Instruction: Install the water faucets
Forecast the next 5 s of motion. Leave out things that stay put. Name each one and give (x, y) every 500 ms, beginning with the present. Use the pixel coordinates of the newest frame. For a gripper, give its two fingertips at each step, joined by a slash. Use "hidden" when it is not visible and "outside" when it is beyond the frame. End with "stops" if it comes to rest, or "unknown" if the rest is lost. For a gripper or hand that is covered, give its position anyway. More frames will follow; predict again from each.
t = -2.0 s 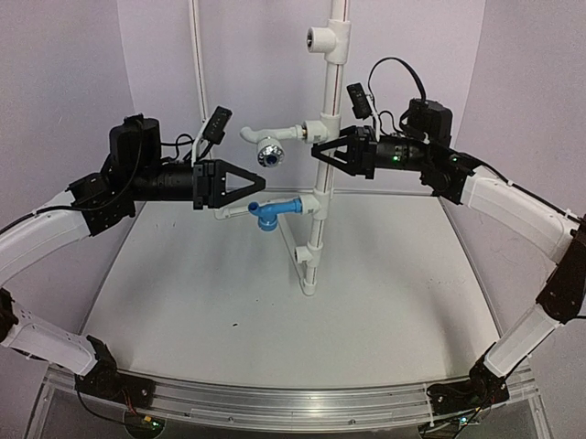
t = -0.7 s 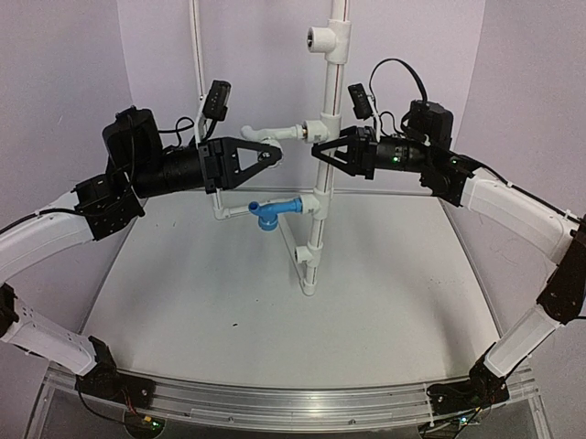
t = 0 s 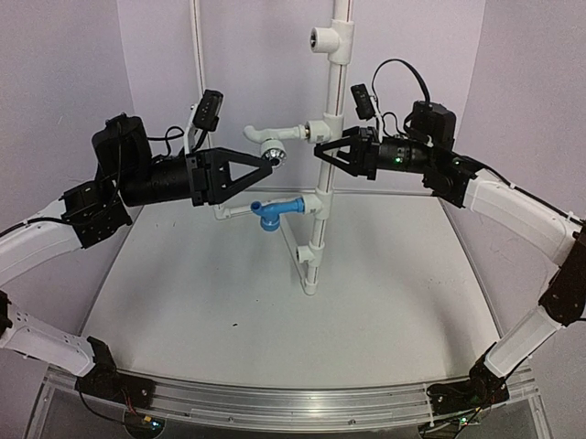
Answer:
left gripper: (272, 168)/(269, 165) (272, 148)/(264, 155) (276, 142)/(266, 155) (280, 158)/(272, 157) (275, 167)/(261, 145) (252, 161)/(237, 138) (251, 176)/(244, 167) (267, 181)/(265, 179) (277, 169)/(274, 168) (280, 160)/(278, 158) (269, 141)/(266, 139)

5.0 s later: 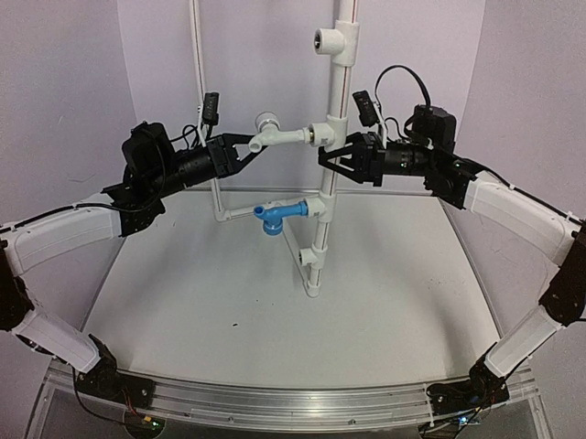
white faucet with chrome knob: (275, 133) (275, 128) (275, 127) (276, 128) (279, 138) (279, 144) (277, 146) (276, 145) (276, 137) (275, 134) (275, 128)
left gripper: (269, 142)/(266, 140) (268, 126)/(265, 125) (267, 120)/(264, 112) (269, 123)/(265, 114) (288, 117)/(285, 114) (295, 137)/(292, 134) (291, 163)/(289, 159) (285, 171)/(282, 169) (278, 152)/(275, 150) (269, 146)/(266, 145) (266, 123)/(263, 118)

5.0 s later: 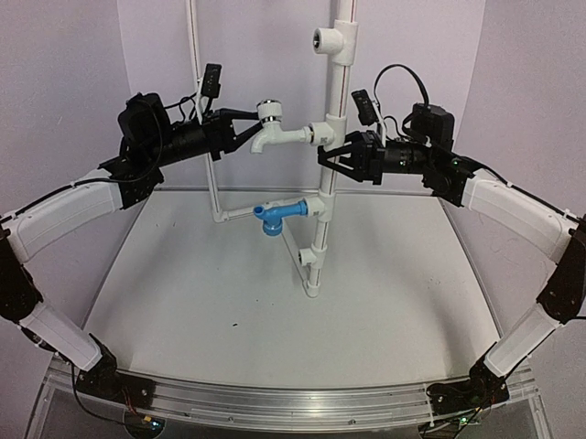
white faucet with chrome knob: (275, 127) (278, 131) (277, 145) (278, 146) (278, 146) (278, 145) stops
left gripper: (266, 122)/(263, 116) (272, 116)/(273, 111) (285, 146)/(282, 143) (276, 150)/(274, 146) (298, 156)/(295, 153) (297, 160)/(294, 157) (289, 167)/(287, 164) (281, 152)/(278, 149) (273, 160)/(270, 148) (276, 166)/(262, 143) (282, 170)/(270, 146)

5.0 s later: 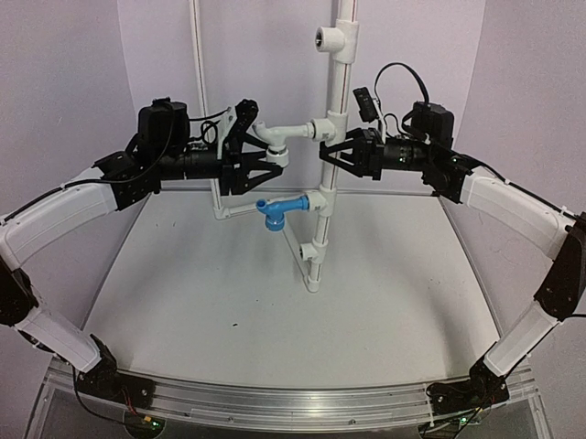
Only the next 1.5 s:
left gripper: (282, 170)/(270, 146) (283, 168)/(269, 144) (265, 167)/(247, 140) (242, 156)/(214, 142)
right gripper: (320, 155)/(322, 145) (320, 155)/(322, 145) (320, 160)/(330, 156) (329, 166)/(342, 152)

